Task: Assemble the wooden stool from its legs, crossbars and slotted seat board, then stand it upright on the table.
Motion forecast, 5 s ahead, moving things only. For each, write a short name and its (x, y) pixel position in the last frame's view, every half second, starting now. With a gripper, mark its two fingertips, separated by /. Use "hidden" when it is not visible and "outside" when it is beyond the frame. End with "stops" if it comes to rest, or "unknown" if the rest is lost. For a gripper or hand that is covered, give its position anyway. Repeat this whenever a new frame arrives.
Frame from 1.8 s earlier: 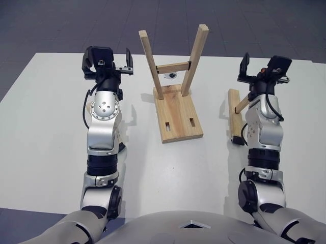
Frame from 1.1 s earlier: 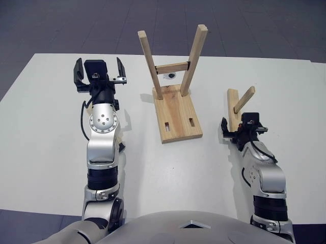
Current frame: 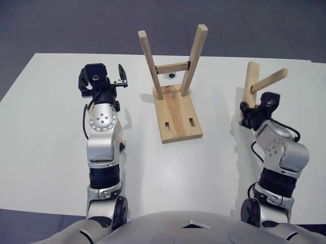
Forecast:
wooden stool seat with two fixed legs: (176, 94) (176, 94) (176, 94) (176, 94) (176, 94) (176, 94) (176, 94) (173, 93) (172, 93) (171, 91) (170, 88)
wooden leg with crossbar: (256, 89) (259, 12) (216, 13) (207, 22) (202, 26) (169, 37) (140, 58) (134, 76) (134, 79) (135, 79) (135, 82)
left gripper: (84, 68)/(120, 64) (69, 44)/(106, 38) outside outside outside (123, 11)/(136, 4) (113, 33)/(125, 26) (110, 55)/(120, 50) (113, 57)/(124, 52) (114, 56)/(125, 52) (114, 61)/(125, 57)
right gripper: (243, 102)/(256, 104) (252, 2)/(276, 0) (199, 23)/(225, 14) (188, 56)/(209, 40) (187, 60)/(207, 44) (198, 106)/(210, 86) (197, 149)/(205, 126) (181, 143)/(193, 126) (174, 140)/(188, 124) (173, 141)/(187, 124) (171, 137)/(186, 121)

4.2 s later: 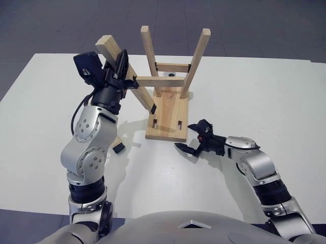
wooden stool seat with two fixed legs: (172, 93) (171, 90) (170, 87) (170, 84) (169, 84) (168, 83) (167, 84) (167, 85) (166, 83) (168, 85) (171, 84)
wooden leg with crossbar: (134, 77) (135, 80) (135, 83) (136, 85) (135, 84) (131, 84) (136, 85) (138, 91) (139, 87) (141, 91) (145, 91)
left gripper: (114, 54)/(125, 49) (114, 58)/(125, 54) (114, 62)/(125, 58) (114, 65)/(125, 62) (113, 65)/(124, 61) (107, 67)/(118, 62) (116, 64)/(127, 61) (119, 72)/(131, 70) (118, 68)/(130, 66) (123, 72)/(135, 71) (129, 73)/(141, 73)
right gripper: (175, 144)/(187, 126) (173, 140)/(187, 123) (170, 135)/(186, 120) (168, 132)/(185, 118) (168, 131)/(185, 118) (168, 130)/(184, 117) (167, 131)/(184, 118) (167, 134)/(183, 120) stops

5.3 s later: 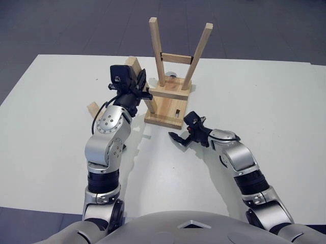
wooden leg with slot: (105, 128) (105, 128) (105, 128) (103, 128) (98, 129) (91, 90) (99, 15) (150, 13) (155, 16) (154, 18) (226, 8)
left gripper: (132, 69)/(144, 69) (140, 81)/(153, 81) (84, 93)/(118, 91) (88, 121)/(114, 119) (90, 124)/(105, 123) (83, 83)/(101, 82) (87, 0)/(117, 3) (142, 1)/(166, 19) (146, 4)/(168, 26) (147, 4)/(168, 27) outside
right gripper: (169, 133)/(184, 118) (169, 132)/(185, 118) (190, 111)/(213, 96) (210, 60)/(244, 49) (214, 34)/(250, 28) (214, 22)/(251, 19) outside outside outside outside outside

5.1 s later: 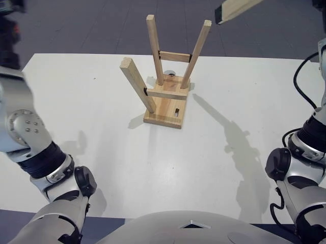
wooden leg with crossbar: (145, 87) (150, 88) (155, 89) (161, 91) (167, 94) (168, 94) (168, 94) (170, 94) (174, 94) stops
wooden leg with slot: (244, 5) (236, 38) (227, 72) (222, 90) (225, 87) (224, 84) (223, 80) (223, 79) stops
left gripper: outside outside outside (76, 75)/(110, 71) (75, 69)/(110, 64) (74, 60)/(111, 56) (73, 52)/(112, 48) (74, 50)/(112, 47) (74, 51)/(113, 48) (74, 51)/(113, 48) (70, 45)/(112, 42)
right gripper: outside outside outside (243, 68)/(254, 70) (243, 63)/(255, 67) (241, 59)/(253, 63) (239, 55)/(252, 58) (237, 52)/(250, 56) (236, 51)/(249, 54) (233, 48)/(246, 51) (230, 51)/(244, 53)

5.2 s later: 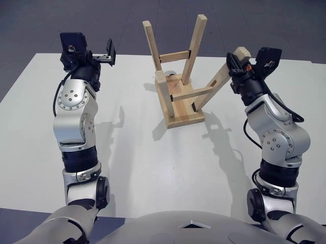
wooden stool seat with two fixed legs: (178, 79) (174, 79) (173, 80) (173, 80) (170, 80) (169, 80) (169, 80) (166, 79) (171, 79) stops
wooden leg with crossbar: (173, 93) (169, 93) (169, 93) (169, 93) (165, 93) (162, 91) (161, 90) (163, 90) (170, 91) stops
wooden leg with slot: (222, 79) (218, 80) (218, 82) (216, 81) (214, 80) (210, 80) (206, 80) (204, 79) (212, 81) stops
left gripper: (67, 41)/(111, 39) (91, 34)/(133, 36) (123, 8)/(160, 24) (175, 20)/(189, 60) (196, 38)/(196, 80) (202, 65)/(194, 103) (193, 75)/(185, 107) (196, 33)/(204, 79) outside (29, 56)/(60, 38) (57, 50)/(94, 39)
right gripper: (229, 53)/(242, 55) (225, 55)/(238, 57) (224, 59)/(238, 61) (222, 57)/(236, 59) (219, 57)/(233, 58) (214, 56)/(227, 57) (206, 56)/(220, 57) (203, 57)/(216, 57) (200, 82)/(212, 80) (191, 79)/(217, 75) (204, 57)/(230, 59)

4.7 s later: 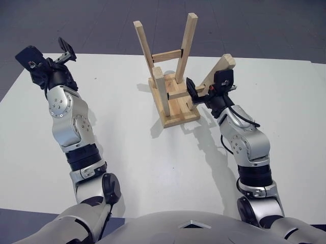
wooden stool seat with two fixed legs: (171, 79) (171, 79) (171, 79) (174, 78) (172, 81) (172, 81) (185, 71) (185, 71) (185, 71) (185, 71) (183, 75)
wooden leg with crossbar: (170, 91) (170, 91) (170, 91) (172, 87) (181, 95) (181, 95) (228, 77) (229, 77) (229, 77) (228, 78) (224, 83)
wooden leg with slot: (212, 81) (212, 81) (212, 81) (214, 84) (220, 79) (220, 79) (236, 52) (236, 52) (236, 52) (236, 53) (236, 57)
left gripper: (29, 56)/(60, 38) (76, 46)/(117, 39) (80, 67)/(116, 66) (115, 55)/(158, 60) (65, 70)/(102, 60) (27, 55)/(62, 34) (32, 58)/(70, 40) (86, 36)/(123, 36) (91, 32)/(128, 37) (93, 33)/(129, 37) (97, 37)/(130, 43)
right gripper: (187, 78)/(220, 73) (215, 43)/(236, 50) (285, 34)/(322, 45) (223, 80)/(244, 77) (257, 56)/(294, 65) (150, 77)/(178, 48) (216, 43)/(255, 14) (220, 38)/(257, 18) (224, 50)/(256, 28) (227, 65)/(246, 53) (223, 75)/(239, 68)

